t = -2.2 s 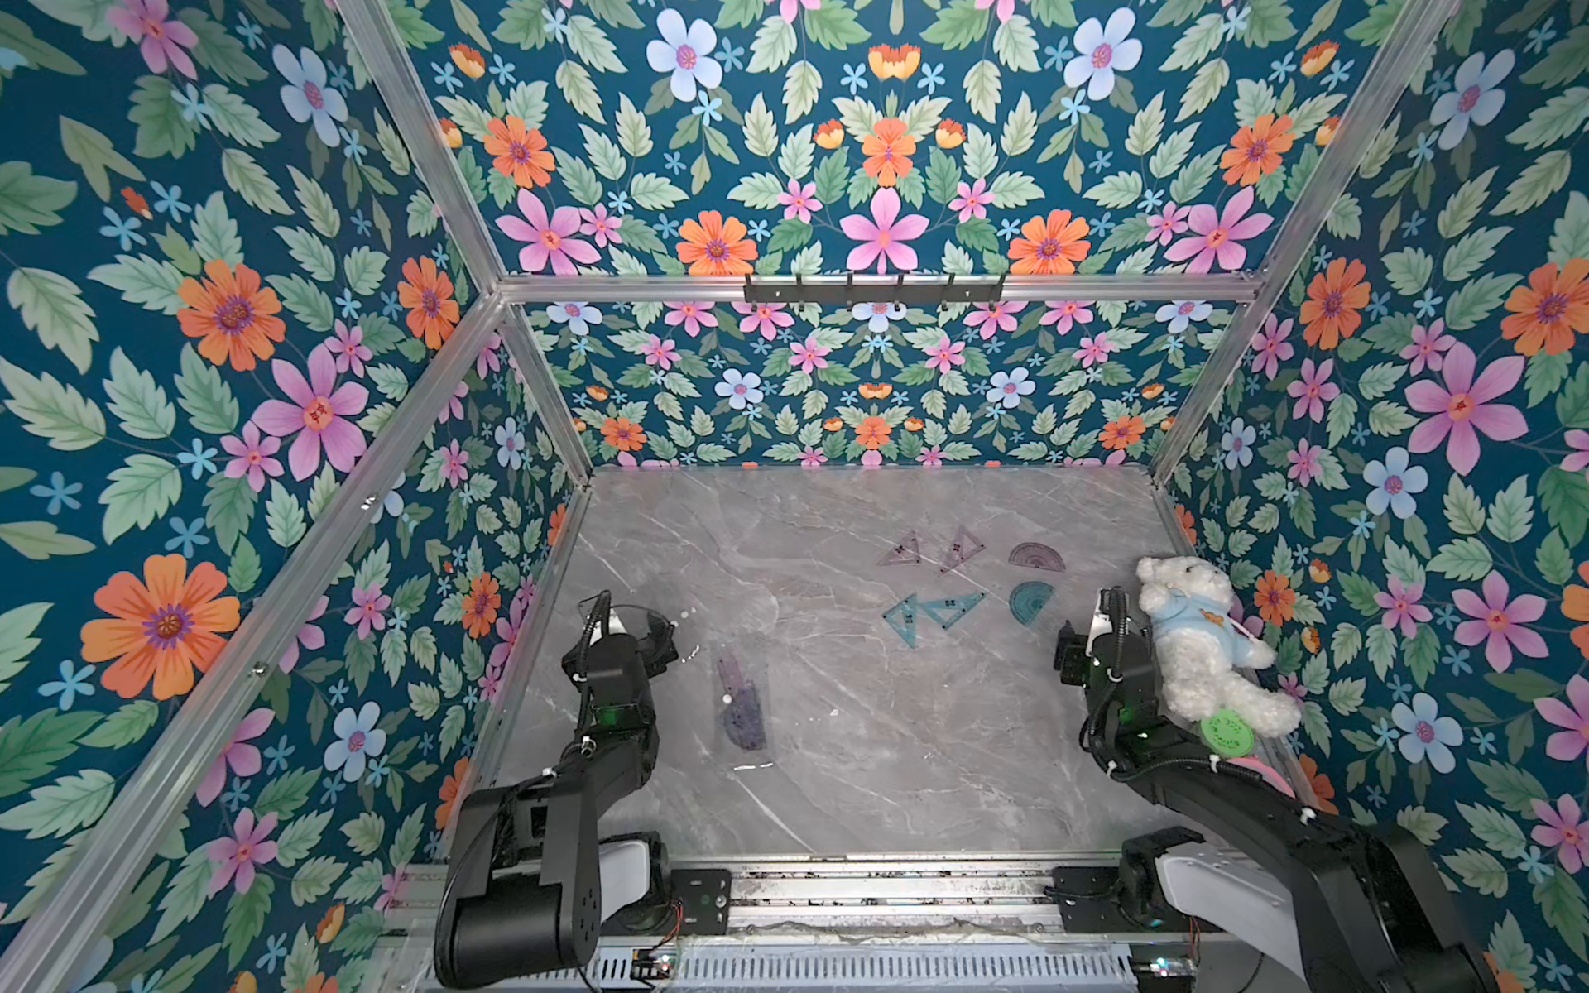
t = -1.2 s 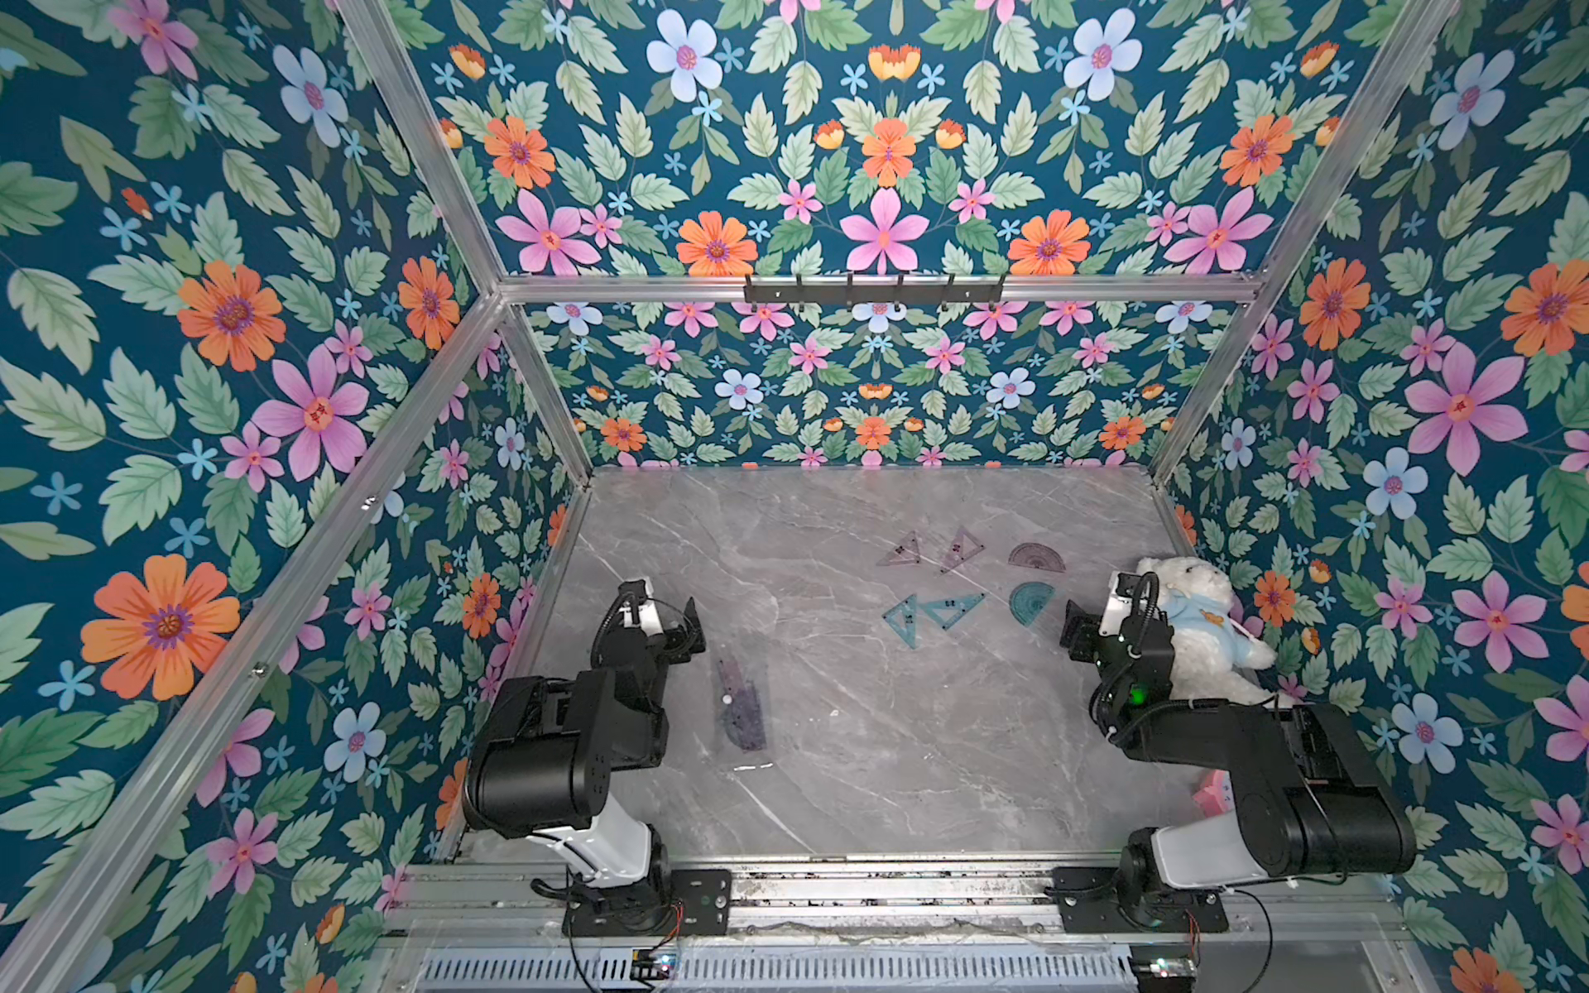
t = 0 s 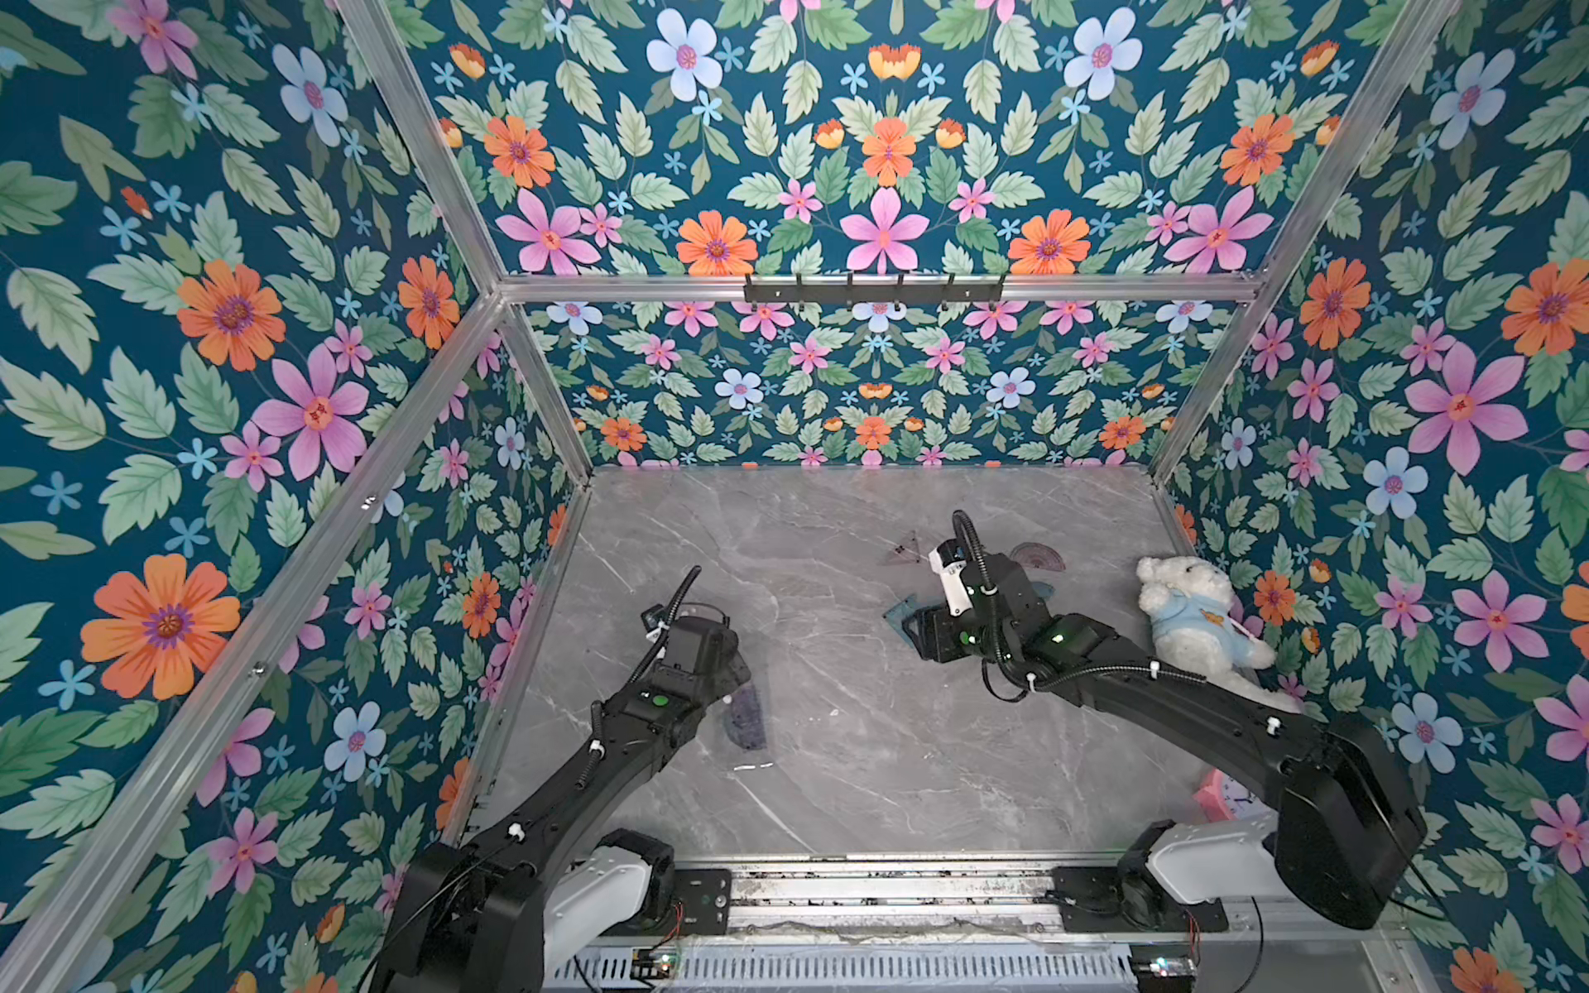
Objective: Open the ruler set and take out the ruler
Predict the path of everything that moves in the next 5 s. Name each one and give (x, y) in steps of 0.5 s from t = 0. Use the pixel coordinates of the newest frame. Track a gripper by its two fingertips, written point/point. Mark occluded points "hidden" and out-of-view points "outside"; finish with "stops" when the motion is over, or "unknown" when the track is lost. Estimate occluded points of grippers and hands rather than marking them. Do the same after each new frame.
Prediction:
clear plastic pouch: (740, 700) (740, 700) (738, 700) (735, 698) (766, 675) (825, 638) (890, 599) (922, 595) (929, 594) stops
pink straight ruler: (735, 690) (735, 690) (733, 690) (730, 690) (760, 669) (818, 633) (887, 596) (917, 592) (924, 592) stops
purple protractor: (745, 717) (745, 717) (743, 717) (740, 715) (773, 692) (832, 653) (896, 614) (927, 612) (934, 612) stops
purple triangle ruler: (740, 712) (740, 712) (738, 712) (735, 710) (768, 688) (827, 650) (891, 611) (922, 609) (929, 610) stops
robot's left gripper: (677, 686)/(730, 656) (704, 731)/(743, 714) (706, 747)/(731, 738) (712, 741)/(713, 741) (725, 722)/(726, 722) (802, 656)/(803, 656) (878, 608)/(879, 608) (905, 615)/(906, 615) (914, 611)/(915, 611) stops
robot's right gripper: (905, 624)/(940, 616) (905, 641)/(940, 634) (905, 643)/(940, 636) (902, 644)/(938, 636) (902, 640)/(939, 632) (952, 610)/(984, 612) (928, 623)/(946, 620) (917, 600)/(931, 597) (922, 600)/(929, 599) stops

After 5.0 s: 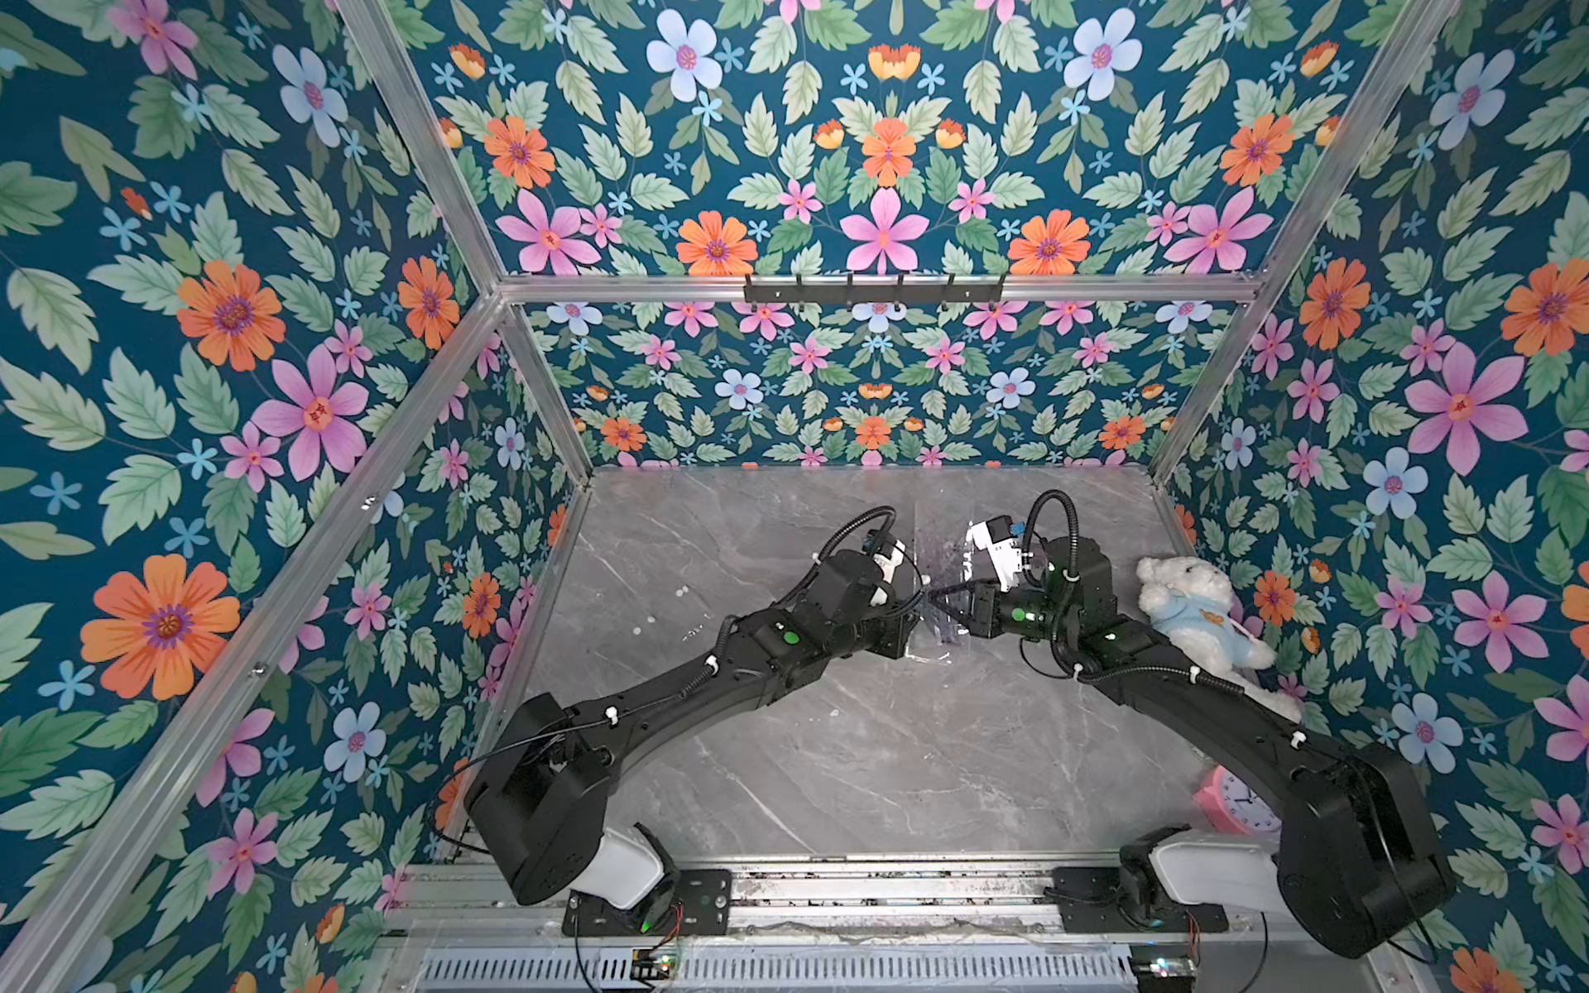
purple protractor: (941, 611) (944, 608) (946, 605) (948, 603) (948, 603) (944, 602) (936, 601) (934, 601) (934, 603) (934, 606) (911, 598)
robot's left gripper: (901, 610)/(919, 615) (899, 583)/(925, 594) (920, 584)/(944, 596) (918, 585)/(939, 595) (928, 588)/(933, 590) (928, 590)/(929, 591) (922, 593)/(923, 593) stops

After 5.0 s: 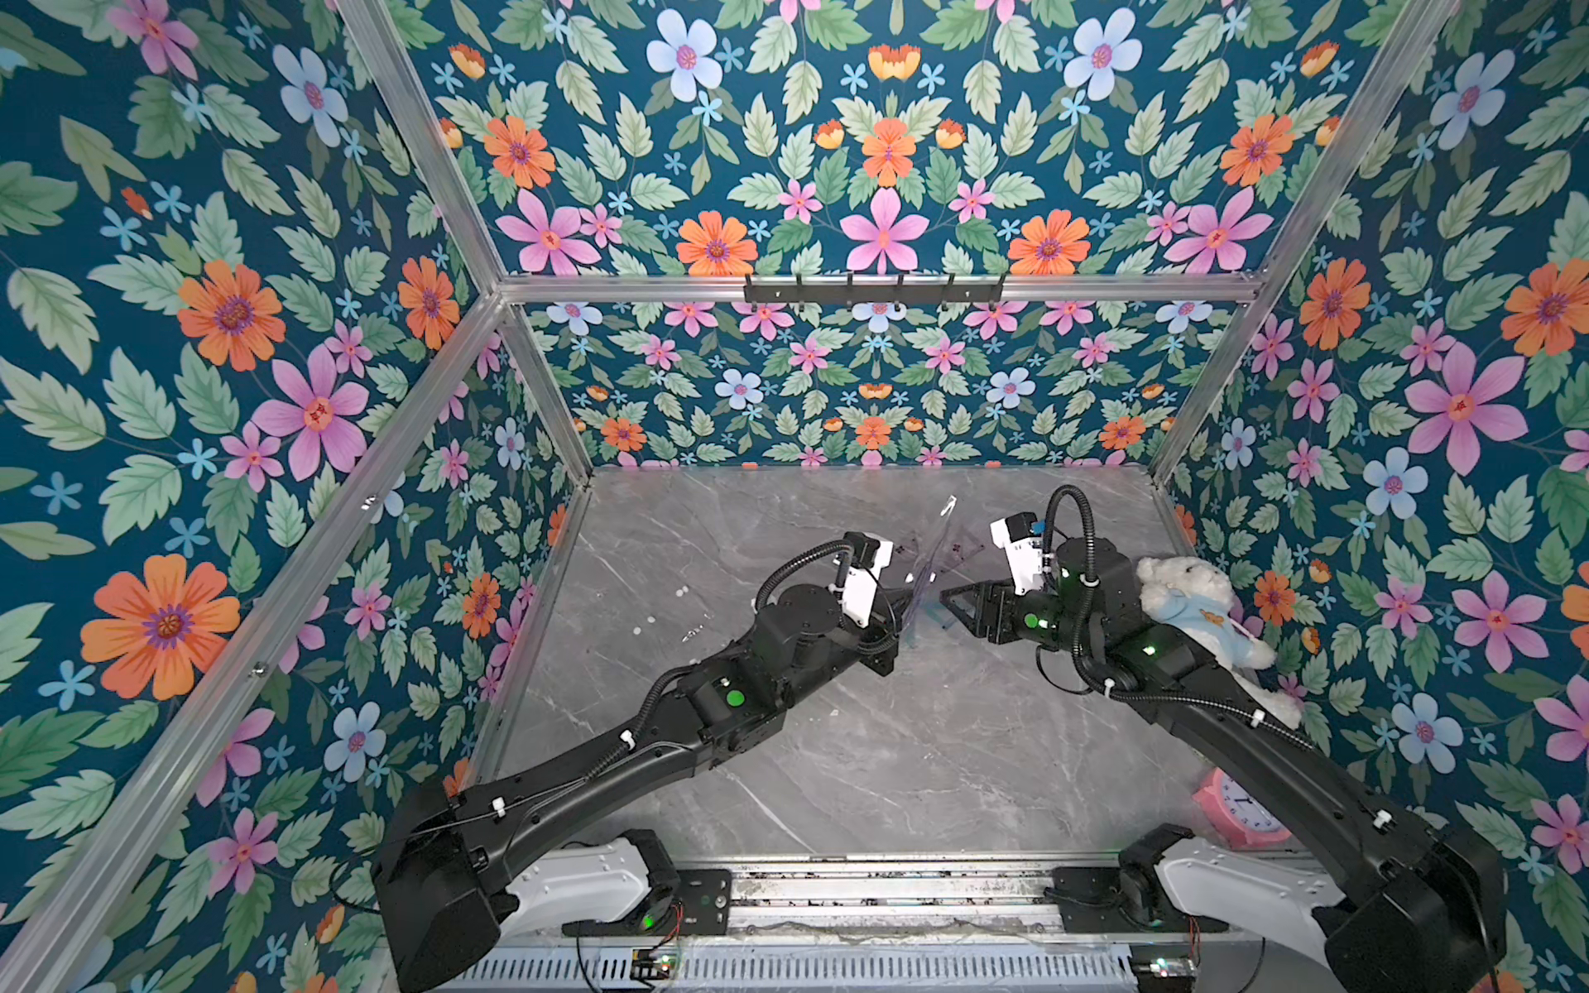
clear plastic pouch: (921, 573) (926, 576) (921, 578) (922, 577) (929, 576) (931, 576) (931, 576) (926, 574) (916, 568) (889, 541) (889, 541)
pink straight ruler: (916, 581) (919, 581) (917, 583) (921, 583) (926, 583) (929, 583) (929, 586) (940, 582) (956, 583) (976, 663) (971, 665)
purple protractor: (911, 598) (914, 596) (912, 596) (913, 594) (919, 593) (924, 593) (924, 593) (919, 592) (908, 587) (886, 564) (886, 564)
purple triangle ruler: (909, 598) (911, 596) (909, 596) (910, 594) (916, 593) (921, 593) (921, 593) (916, 592) (906, 587) (884, 564) (884, 564)
robot's left gripper: (910, 593)/(911, 593) (905, 590)/(906, 590) (908, 590)/(909, 590) (908, 582)/(909, 582) (920, 585)/(922, 586) (926, 585)/(928, 586) (924, 583)/(925, 583) (907, 578)/(908, 578) (904, 579)/(905, 579) (881, 551)/(882, 551) (881, 556)/(882, 557)
robot's right gripper: (942, 596)/(962, 593) (941, 592)/(945, 591) (926, 563)/(928, 563) (939, 558)/(951, 558) (936, 553)/(952, 554) (935, 551)/(942, 552) (940, 549)/(940, 549) (955, 537)/(956, 537) (975, 533)/(976, 533) (986, 620)/(986, 620) (984, 631)/(985, 631)

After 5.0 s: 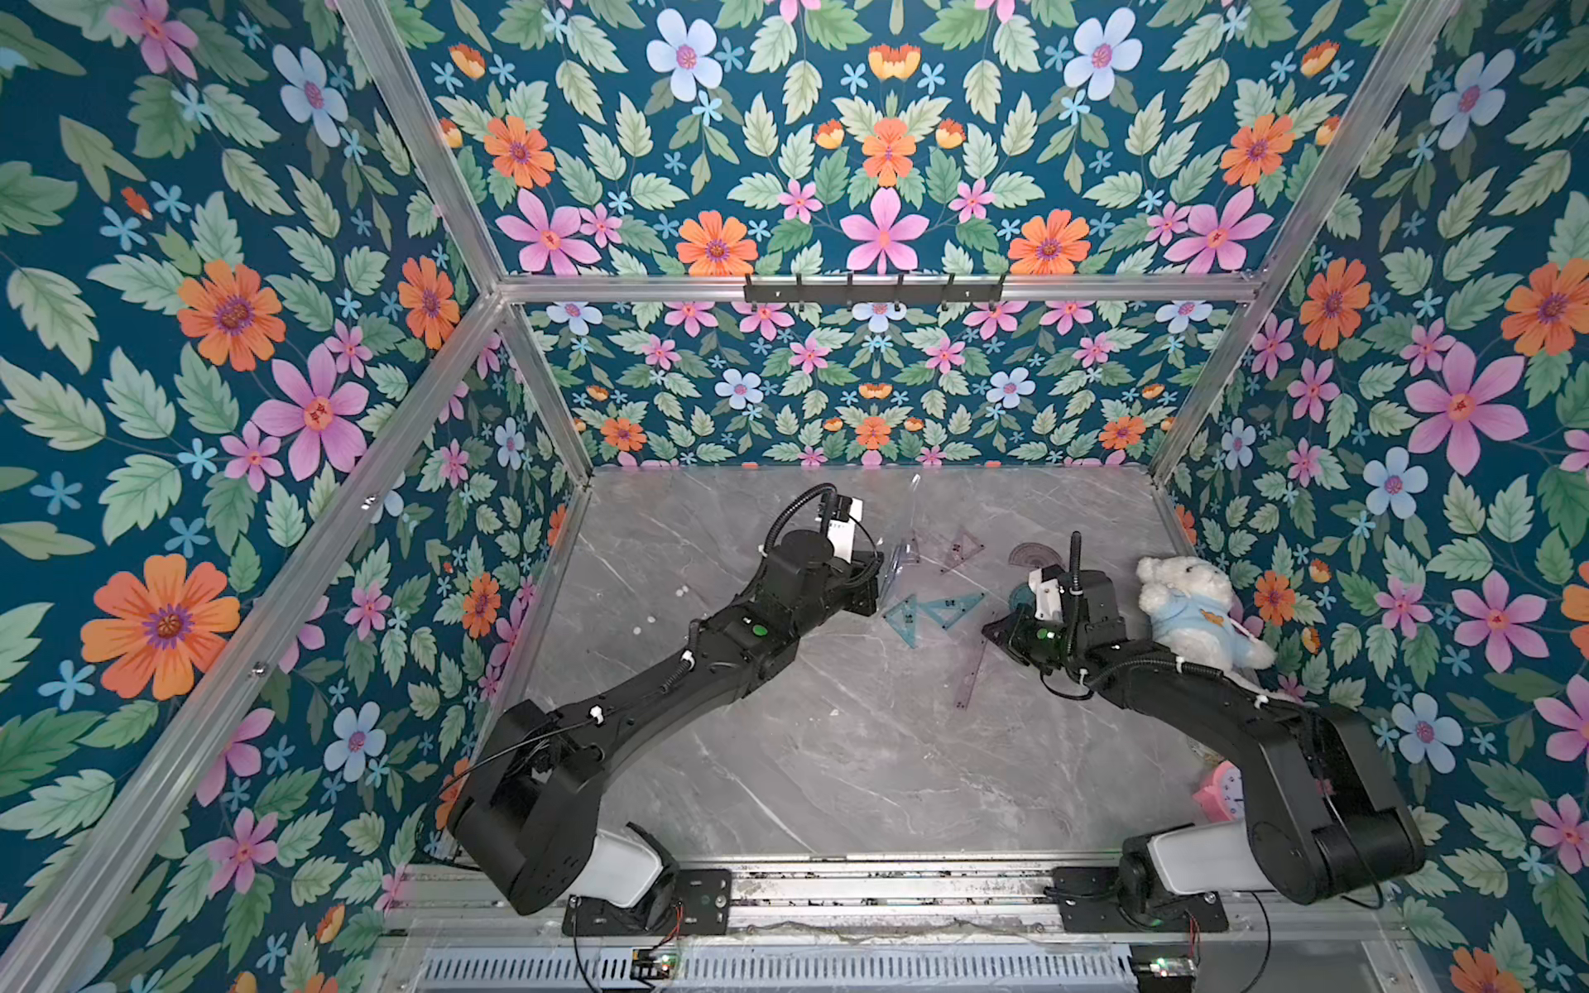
clear plastic pouch: (889, 541) (889, 541) (889, 541) (891, 541) (911, 554) stops
purple protractor: (886, 564) (886, 564) (886, 564) (889, 564) (904, 576) stops
purple triangle ruler: (884, 564) (884, 564) (884, 564) (886, 564) (901, 576) stops
robot's left gripper: (881, 556)/(882, 557) (881, 556)/(882, 556) (882, 553)/(883, 554) (882, 556)/(884, 557) (901, 567)/(902, 567) (903, 570)/(904, 570) stops
robot's right gripper: (984, 631)/(985, 631) (982, 625)/(982, 625) (982, 622)/(989, 629) (990, 624)/(1003, 634) (948, 566)/(952, 567) (922, 571)/(927, 573) (914, 574)/(924, 577) stops

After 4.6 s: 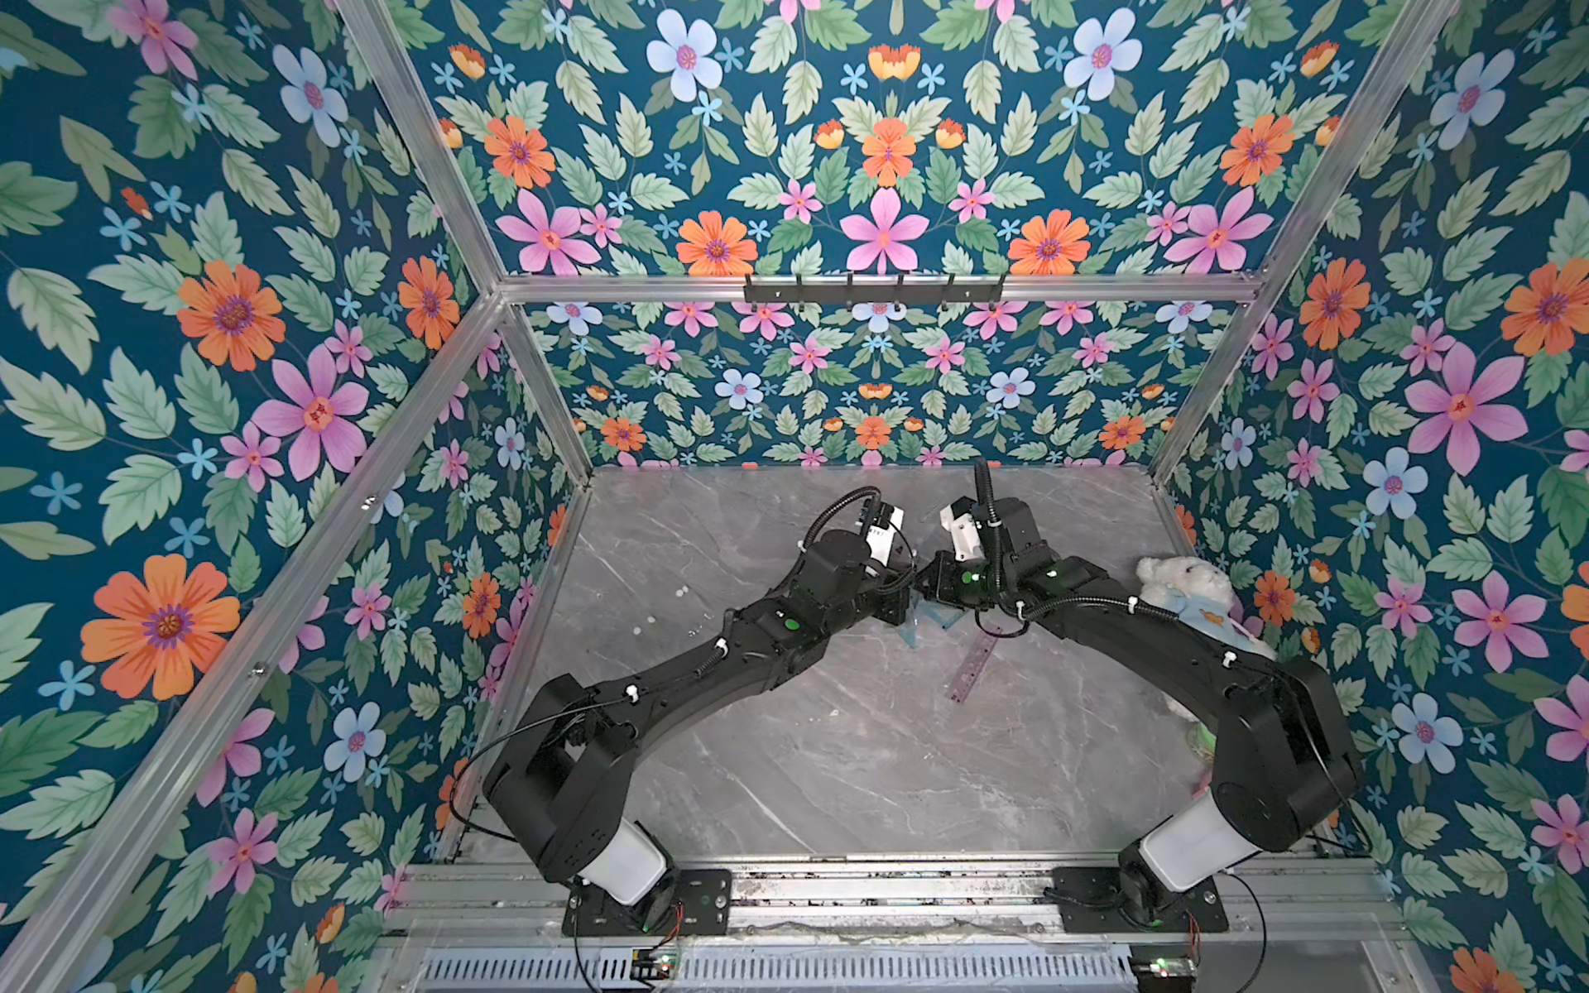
purple protractor: (914, 581) (911, 581) (941, 586) (1033, 638) (1041, 650) stops
robot's right gripper: (912, 582)/(912, 582) (916, 575)/(916, 575) (957, 565)/(957, 565) (1047, 621)/(1047, 621) (1066, 654)/(1067, 654) (1062, 648)/(1063, 649) (1065, 640)/(1072, 651) (1030, 594)/(1037, 598) (940, 575)/(942, 576) stops

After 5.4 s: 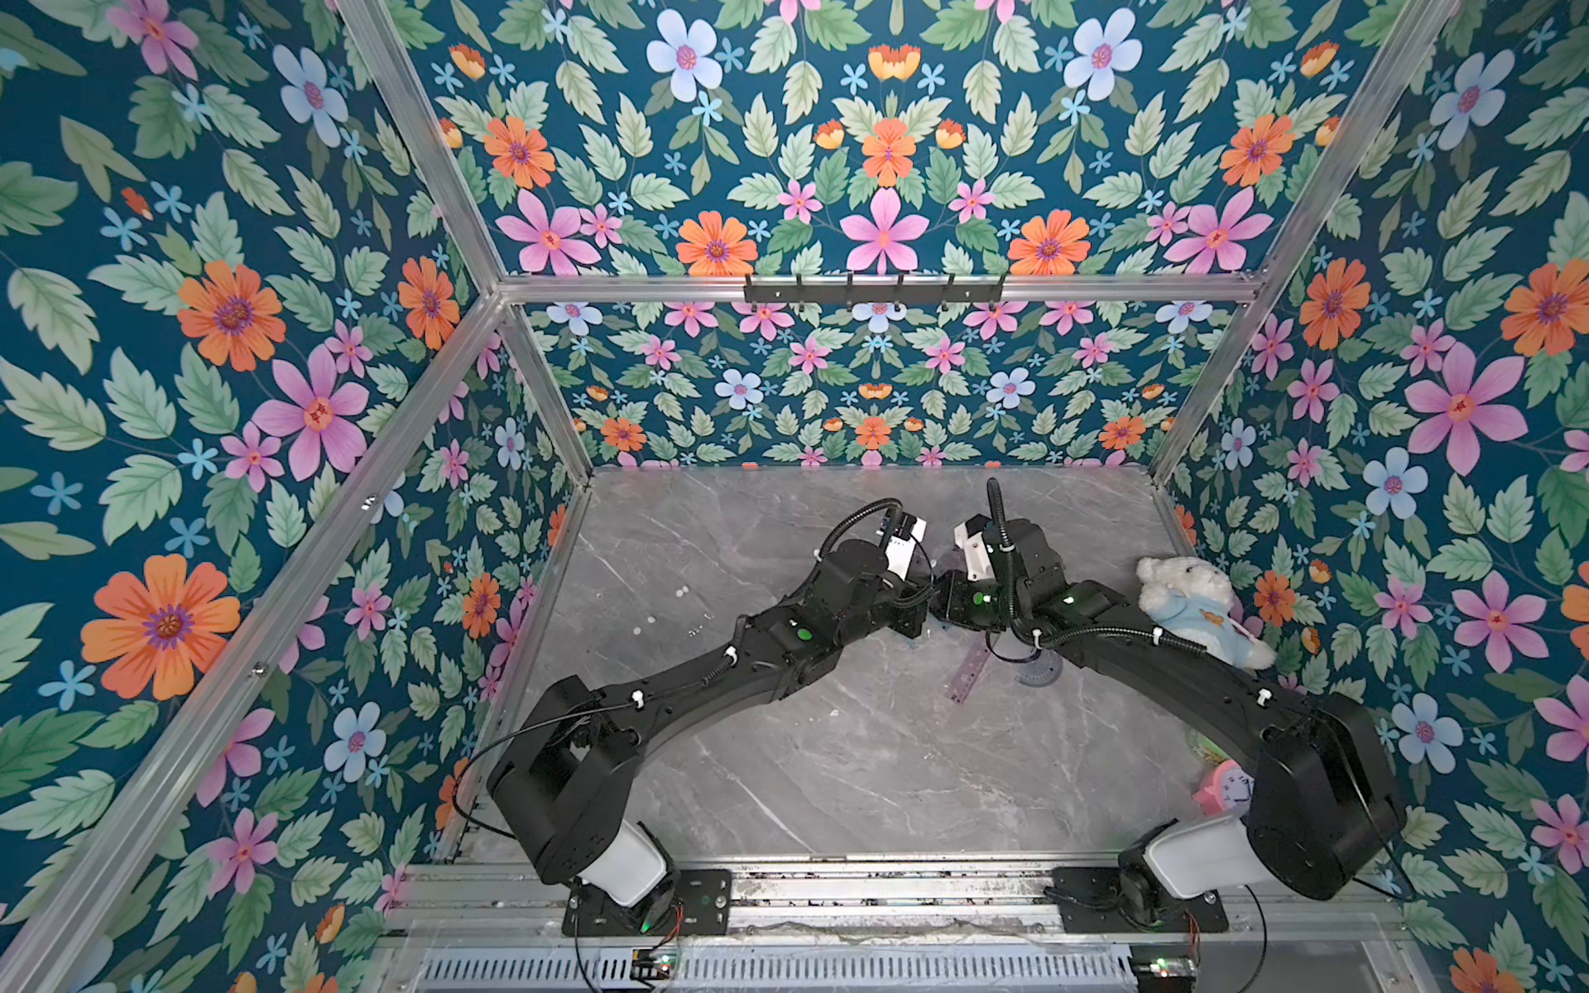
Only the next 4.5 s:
clear plastic pouch: (936, 571) (929, 571) (872, 560) (812, 550) (802, 549) (804, 549) (804, 549) (774, 554) (736, 561) (705, 566)
purple triangle ruler: (931, 596) (924, 598) (917, 609) (902, 630) (895, 672) (900, 680) stops
robot's left gripper: (934, 579)/(935, 580) (928, 578)/(929, 579) (878, 577)/(879, 577) (812, 558)/(813, 557) (815, 557)/(816, 557) (818, 558)/(819, 558) (819, 558)/(820, 558) (818, 557)/(820, 557) (793, 555)/(793, 555) (710, 587)/(711, 587)
robot's right gripper: (919, 598)/(929, 601) (924, 599)/(925, 599) (934, 585)/(935, 585) (917, 618)/(917, 618) (902, 671)/(902, 671) (906, 675)/(906, 675) (910, 669)/(912, 670) (910, 665)/(921, 669) (935, 646)/(955, 648) (965, 625)/(988, 626)

